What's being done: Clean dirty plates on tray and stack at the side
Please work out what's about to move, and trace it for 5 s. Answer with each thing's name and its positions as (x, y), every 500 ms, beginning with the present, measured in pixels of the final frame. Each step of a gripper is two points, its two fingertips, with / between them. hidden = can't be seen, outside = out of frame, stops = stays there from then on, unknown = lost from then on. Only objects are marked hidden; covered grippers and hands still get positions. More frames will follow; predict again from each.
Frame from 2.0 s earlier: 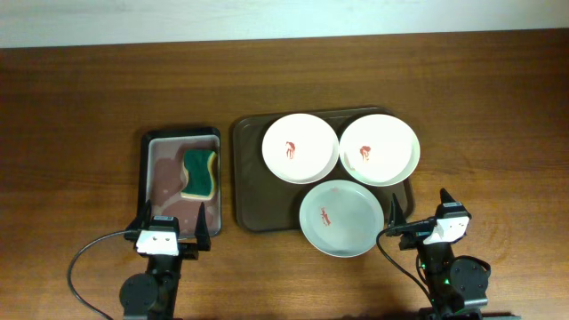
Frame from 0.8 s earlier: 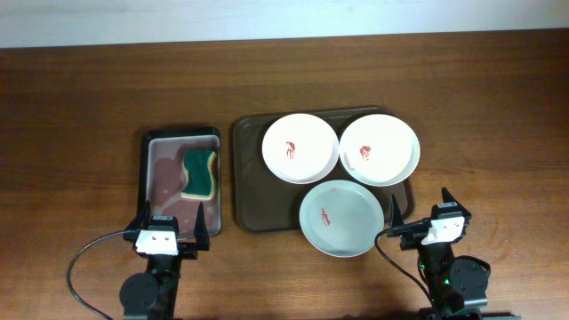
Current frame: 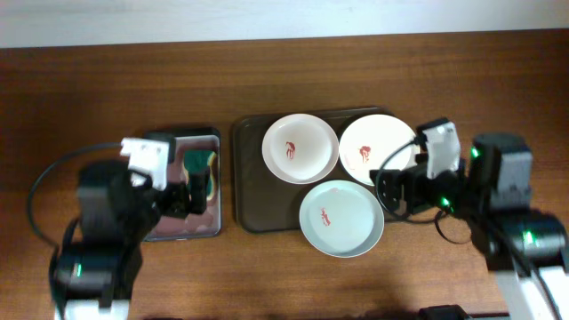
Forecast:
green and yellow sponge: (198, 173) (198, 173) (198, 173) (198, 174) (196, 181) (206, 161) (213, 143) (234, 138) (242, 140) (281, 152) (282, 161)
pale pink plate: (300, 148) (300, 148) (300, 148) (300, 148) (300, 148) (300, 148) (291, 160) (289, 162) stops
pale blue plate: (341, 219) (341, 219) (341, 219) (341, 219) (341, 219) (341, 219) (343, 221) (370, 249) (377, 256) stops
robot's left gripper: (157, 161)/(208, 170) (194, 183)/(233, 184) (190, 171)/(210, 172) (188, 176)/(212, 176) (199, 176)/(199, 176) (207, 145)/(207, 145) (216, 138)/(216, 138) (242, 133)/(242, 133) (242, 135)/(242, 135) (301, 155)/(301, 155) (267, 161)/(267, 161)
robot's right gripper: (374, 174)/(416, 159) (344, 183)/(370, 174) (326, 182)/(362, 171) (328, 187)/(365, 177) (329, 189)/(366, 178) (336, 157)/(350, 157) (322, 160)/(329, 160) (323, 162)/(323, 162) (327, 163)/(327, 163) (328, 169)/(329, 169) (325, 171)/(325, 171)

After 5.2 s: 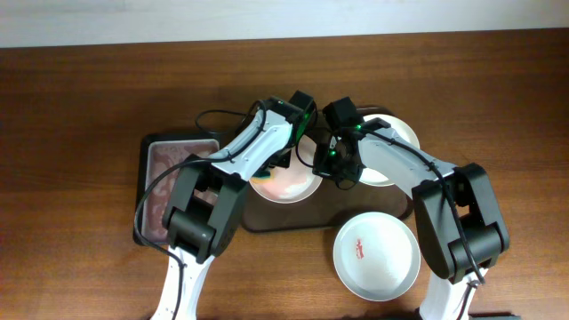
green and yellow sponge: (269, 164) (233, 146) (197, 165) (174, 191) stops
pale pink plate: (286, 167) (291, 169) (296, 166) (295, 162) (293, 157) (296, 154) (373, 123) (465, 143) (483, 174) (471, 178) (470, 180)
robot's left gripper: (255, 163)/(255, 163) (234, 143)/(234, 143) (184, 146)/(184, 146) (171, 184)/(171, 184) stops
robot's right gripper: (323, 173)/(323, 173) (327, 174)/(327, 174) (342, 151)/(342, 151) (322, 140)/(322, 140) (305, 142)/(305, 142) (317, 135)/(318, 135) (368, 128)/(368, 128) (546, 173)/(546, 174) (485, 204)/(493, 217) (417, 217)/(436, 225) (405, 249)/(419, 257)

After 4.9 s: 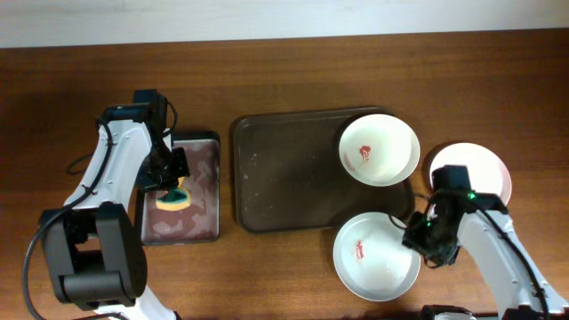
green and yellow sponge: (173, 193) (173, 193) (173, 193) (173, 193) (173, 193) (172, 189) (177, 185) (186, 201) (183, 211) (218, 185) (252, 163)
pale blue plate: (377, 256) (397, 251) (397, 251) (395, 226) (339, 214) (296, 180) (296, 180) (296, 180) (296, 180) (298, 189) (300, 196)
robot's left gripper: (173, 186)/(173, 186) (173, 186)/(173, 186) (173, 186)/(173, 186) (173, 185)/(173, 185) (173, 185)/(173, 185) (173, 186)/(173, 186) (179, 187)/(179, 187) (180, 205)/(180, 205) (182, 207)/(182, 207) (200, 174)/(200, 174) (254, 159)/(254, 159)
robot's right gripper: (406, 243)/(423, 252) (403, 227)/(403, 227) (429, 235)/(446, 250) (431, 253)/(432, 253) (372, 208)/(373, 208) (338, 168)/(350, 168) (330, 192)/(345, 190) (332, 195)/(351, 194) (327, 201)/(345, 200) (325, 195)/(330, 195) (338, 194)/(338, 194)

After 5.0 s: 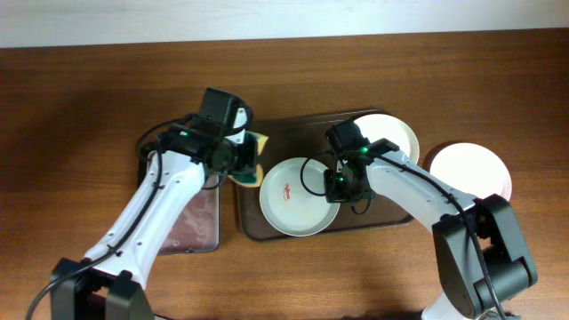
green and yellow sponge: (250, 162) (279, 180) (289, 188) (263, 173) (259, 171) (258, 171) (263, 185) (235, 177) (220, 186) (206, 195) (196, 201)
pale blue plate: (300, 196) (300, 196) (292, 193) (271, 186) (274, 189) (278, 192) (284, 192) (287, 190) (290, 184) (293, 177) (295, 172)
robot's left gripper: (250, 160)/(250, 160) (301, 193)/(301, 193) (268, 188)/(268, 188) (249, 165)/(249, 165) (240, 164)/(240, 164) (262, 164)/(262, 164) (265, 184)/(265, 184) (230, 167)/(230, 167) (189, 170)/(189, 170) (196, 195)/(196, 195) (196, 195)/(196, 195)
robot's right gripper: (338, 194)/(338, 194) (339, 193)/(339, 193) (337, 193)/(337, 193) (337, 194)/(337, 194) (301, 180)/(313, 179) (319, 191)/(319, 191) (321, 189)/(321, 189) (325, 191)/(325, 191) (332, 184)/(333, 184) (334, 157)/(335, 157) (312, 155)/(313, 155)

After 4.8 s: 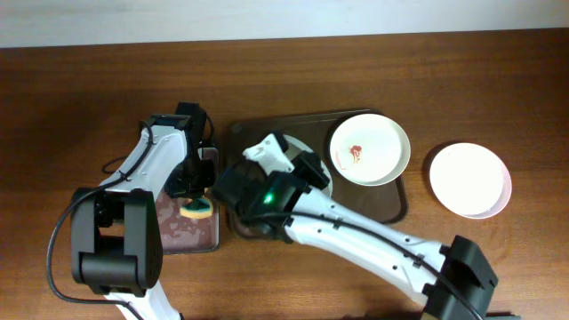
pale blue plate: (295, 172) (294, 170) (295, 170) hidden (486, 131) (474, 167) (470, 179) stops
cream white plate: (370, 149) (370, 149) (370, 149) (370, 149) (370, 149) (370, 149) (370, 149) (369, 146) (354, 156) (328, 178) (318, 189)
robot's left gripper: (196, 195)/(196, 195) (196, 195)/(196, 195) (196, 195)/(196, 195) (196, 197)/(196, 197) (196, 198)/(196, 198) (196, 198)/(196, 198) (196, 198)/(196, 198) (196, 199)/(196, 199) (195, 200)/(195, 200) (189, 182)/(189, 182) (193, 205)/(193, 205)
robot's right gripper: (317, 155)/(317, 155) (313, 153)/(313, 153) (314, 153)/(314, 153) (371, 138)/(371, 138) (505, 142)/(505, 143) (505, 195)/(511, 203) (411, 148)/(429, 153) (401, 146)/(413, 148) (405, 166)/(405, 166) (357, 189)/(358, 189) (354, 192)/(356, 192)

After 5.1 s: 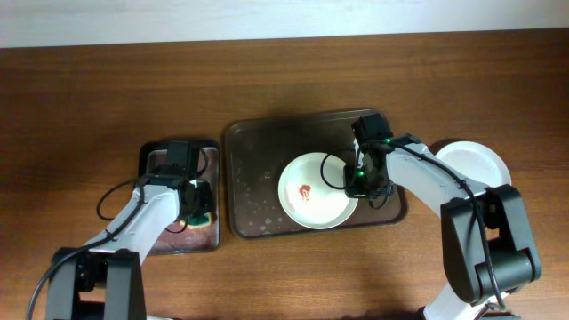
green and yellow sponge: (197, 210) (202, 204) (290, 187) (318, 189) (294, 191) (267, 188) (214, 178) (190, 200) stops
cream white plate: (318, 190) (316, 192) (315, 192) (313, 193) (309, 193) (304, 194) (312, 192) (325, 179) (327, 146) (342, 145) (358, 143)
robot's left gripper: (194, 205)/(194, 205) (198, 192)/(198, 192) (294, 170)/(294, 170) (323, 191)/(323, 191) (286, 190)/(286, 190) (264, 182)/(264, 182) (196, 158)/(196, 158) (187, 193)/(187, 193) stops
robot's right gripper: (353, 192)/(355, 192) (352, 191)/(353, 191) (352, 193)/(352, 193) (352, 193)/(352, 193) (347, 196)/(347, 196) (345, 200)/(345, 200) (349, 198)/(349, 198) (363, 160)/(364, 160) (353, 146)/(353, 146) (349, 153)/(349, 153) (347, 155)/(347, 155)

